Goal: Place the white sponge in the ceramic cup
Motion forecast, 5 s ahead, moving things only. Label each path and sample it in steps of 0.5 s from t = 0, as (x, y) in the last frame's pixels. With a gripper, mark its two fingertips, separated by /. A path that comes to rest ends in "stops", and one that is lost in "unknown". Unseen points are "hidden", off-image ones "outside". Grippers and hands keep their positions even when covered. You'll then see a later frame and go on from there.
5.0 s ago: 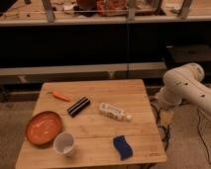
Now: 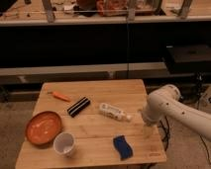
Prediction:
robot's right gripper: (144, 135)/(137, 112) (141, 137)/(135, 114) (138, 138)/(132, 115) (136, 139)/(130, 116) (134, 140)/(128, 118) (132, 141)/(125, 119) (130, 143)/(122, 121) (129, 144)/(120, 122) (127, 144)/(118, 123) (128, 145)/(117, 124) (132, 146)/(111, 133)

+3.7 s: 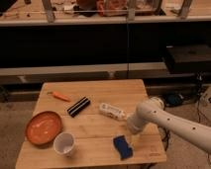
robot's right gripper: (128, 144)/(119, 122) (127, 144)/(118, 123) (130, 146)/(114, 127) (132, 147)/(109, 140) (132, 146)/(109, 145) (132, 148)/(109, 145) (132, 149)/(109, 143) (132, 150)/(110, 142) (132, 151)/(110, 142) stops

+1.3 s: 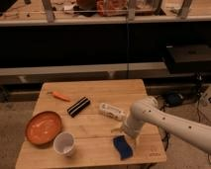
robot's right gripper: (132, 146)/(111, 133) (132, 146)/(109, 145) (132, 148)/(109, 143) (132, 148)/(110, 143) (132, 149)/(110, 143) (132, 150)/(110, 142) (131, 151)/(110, 142) (131, 151)/(110, 141) (131, 151)/(110, 142) (131, 151)/(110, 142) (125, 150)/(114, 145)

